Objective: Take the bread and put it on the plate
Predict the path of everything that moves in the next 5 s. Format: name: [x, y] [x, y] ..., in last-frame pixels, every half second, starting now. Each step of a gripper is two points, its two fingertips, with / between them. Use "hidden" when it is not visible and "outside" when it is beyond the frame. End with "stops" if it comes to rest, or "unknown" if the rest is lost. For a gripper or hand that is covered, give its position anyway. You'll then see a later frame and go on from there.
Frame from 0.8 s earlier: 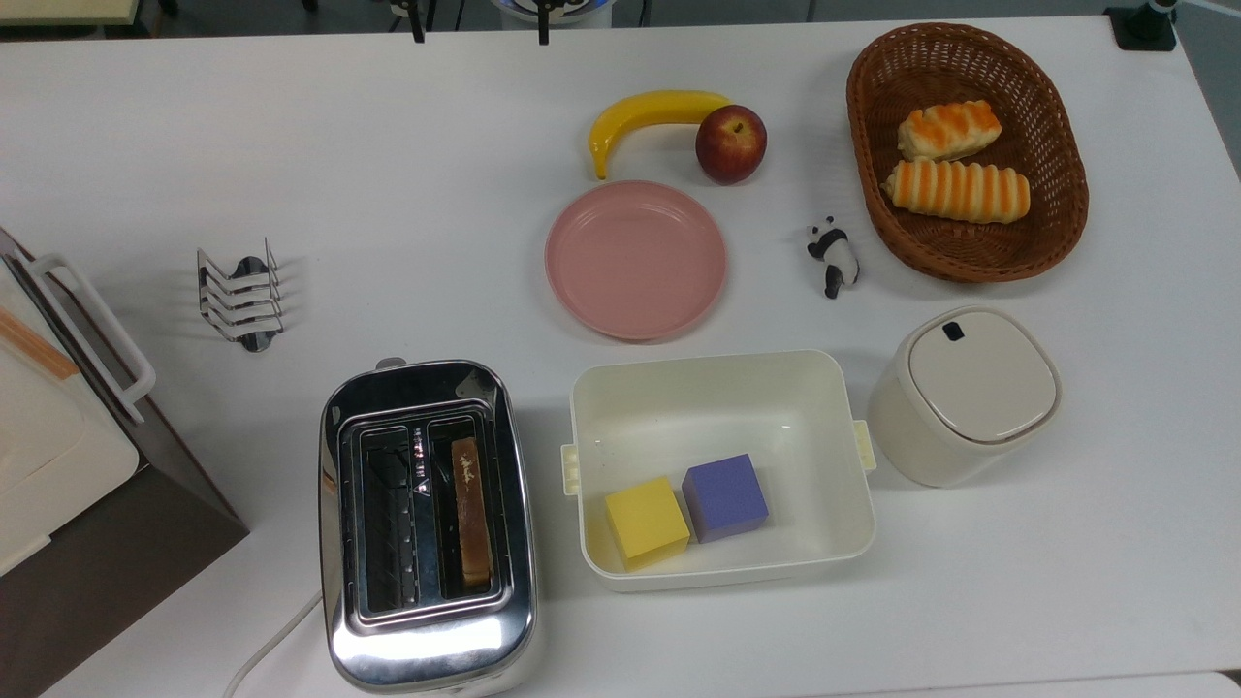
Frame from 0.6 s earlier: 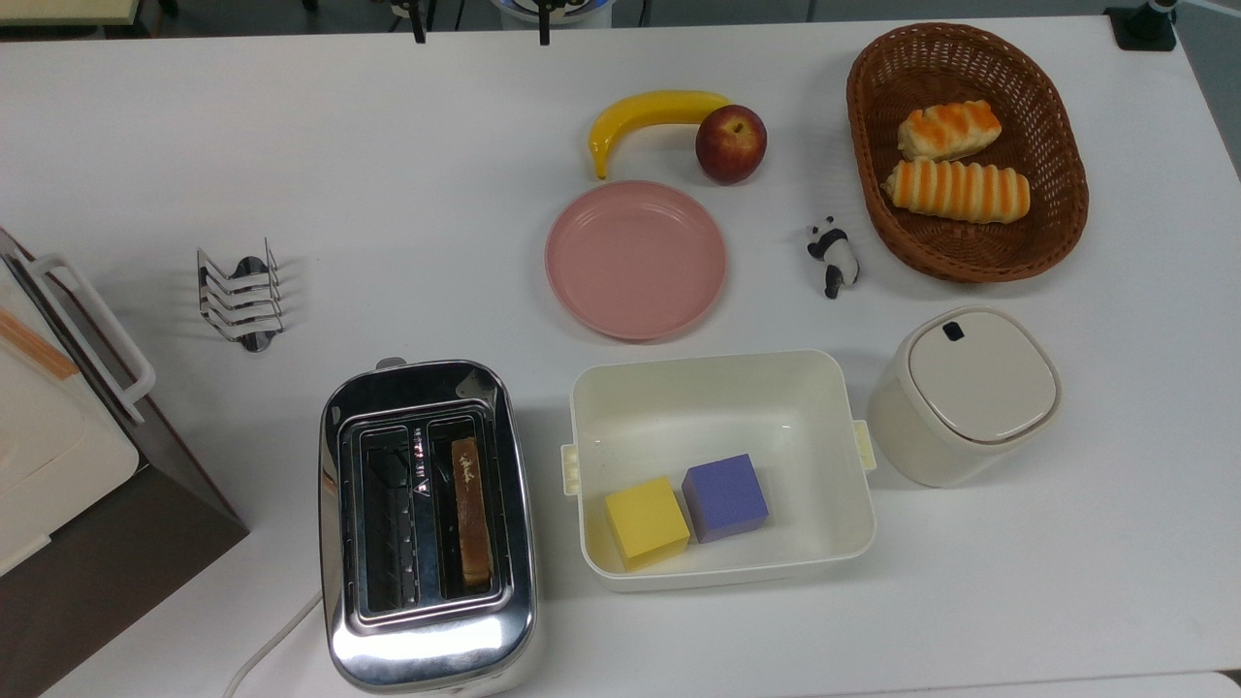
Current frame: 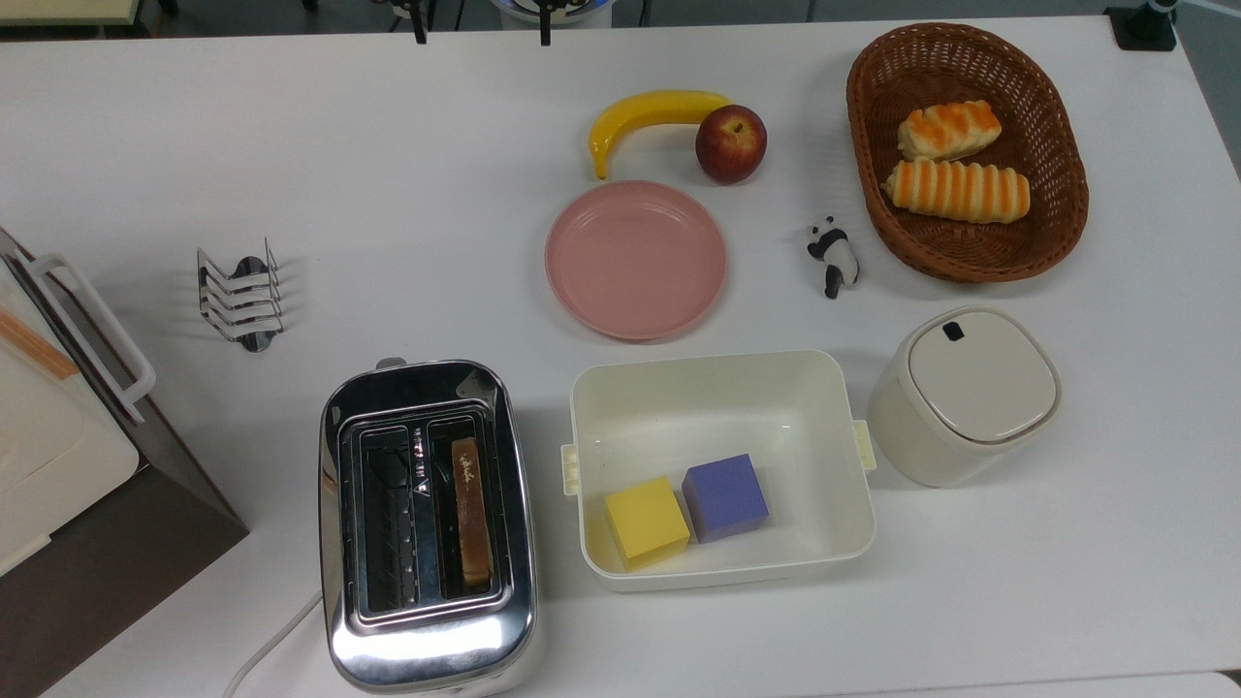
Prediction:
slice of bread with brown crust: [469, 512] [469, 512] [469, 512] [469, 512] [469, 512] [466, 514] [448, 507] [431, 427] [512, 317] [594, 222] [636, 179]
gripper: [427, 36]/[540, 37] [420, 86]/[537, 88] [416, 218]/[534, 218] [414, 368]/[530, 368] [427, 443]/[522, 442] [461, 467]/[474, 466] [442, 457]/[454, 456] [411, 343]/[427, 344] [482, 258]/[496, 258] [578, 168]/[590, 167] [623, 138]/[633, 135]

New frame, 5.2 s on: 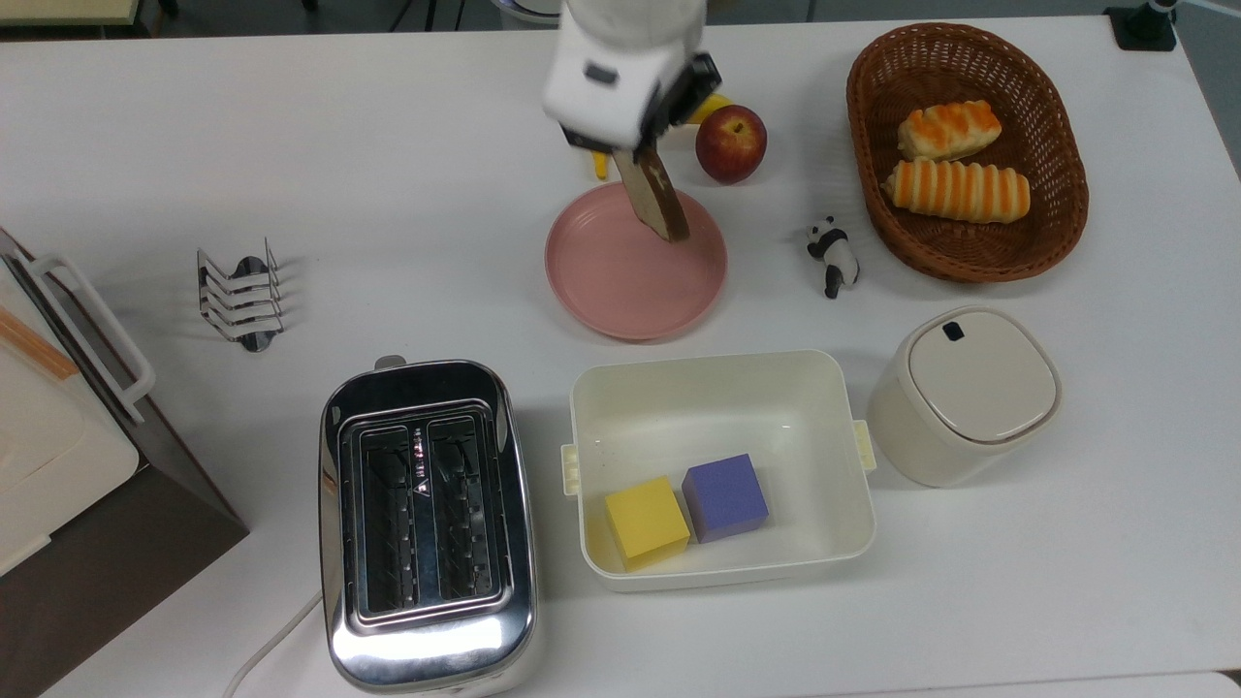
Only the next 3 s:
slice of bread with brown crust: [648, 182] [666, 212] [649, 249] [626, 268] stops
gripper: [638, 153]/[647, 150] [658, 166]/[669, 161] [609, 190]/[672, 160] [525, 236]/[609, 206] [469, 228]/[566, 212] [420, 135]/[532, 149] [391, 53]/[505, 64]

